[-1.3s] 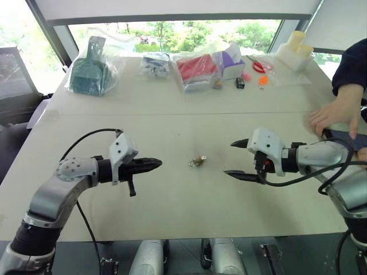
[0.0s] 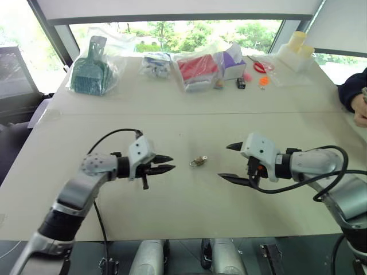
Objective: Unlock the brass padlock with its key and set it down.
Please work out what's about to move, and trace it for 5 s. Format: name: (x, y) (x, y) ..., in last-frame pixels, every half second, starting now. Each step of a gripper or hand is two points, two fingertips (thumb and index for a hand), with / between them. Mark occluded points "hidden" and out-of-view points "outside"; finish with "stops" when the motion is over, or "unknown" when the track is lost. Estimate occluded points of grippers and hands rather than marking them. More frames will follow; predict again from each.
brass padlock: (197, 162) (199, 162) (196, 160) (172, 146) (171, 138) (173, 134) (173, 133) (175, 134) (177, 132) stops
small silver key: (204, 158) (206, 158) (204, 157) (182, 145) (181, 138) (184, 134) (184, 133) (186, 135) (187, 133) stops
left gripper: (173, 159)/(175, 166) (190, 149)/(199, 168) (197, 152)/(203, 163) (178, 141)/(179, 150) (177, 134)/(178, 143) (180, 129)/(180, 138) (180, 128)/(180, 137) (183, 129)/(182, 139) (183, 127)/(183, 137) (184, 126)/(182, 136) (180, 128)/(178, 135)
right gripper: (225, 147)/(217, 174) (231, 150)/(221, 177) (232, 148)/(221, 175) (213, 128)/(205, 157) (195, 119)/(191, 146) (183, 121)/(182, 137) (181, 132)/(181, 134) (182, 129)/(184, 140) (180, 122)/(183, 142) (176, 128)/(177, 133) (176, 128)/(178, 134)
hand on the left: (366, 103)/(356, 123) outside (364, 103)/(354, 124) (363, 103)/(352, 123) (361, 103)/(351, 123) (360, 103)/(351, 122) stops

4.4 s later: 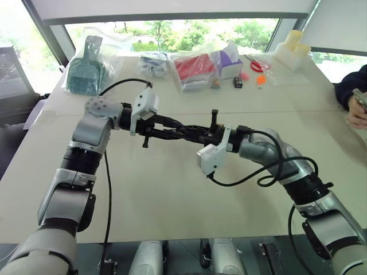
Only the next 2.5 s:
left gripper: (185, 126)/(182, 136) (181, 128)/(179, 136) (177, 130)/(176, 135) (174, 132)/(173, 134) (172, 133)/(172, 135) (159, 140)/(159, 142)
right gripper: (176, 128)/(177, 133) (176, 128)/(178, 134) (176, 128)/(179, 135) (177, 128)/(179, 136) (177, 129)/(180, 136) (181, 129)/(183, 137)

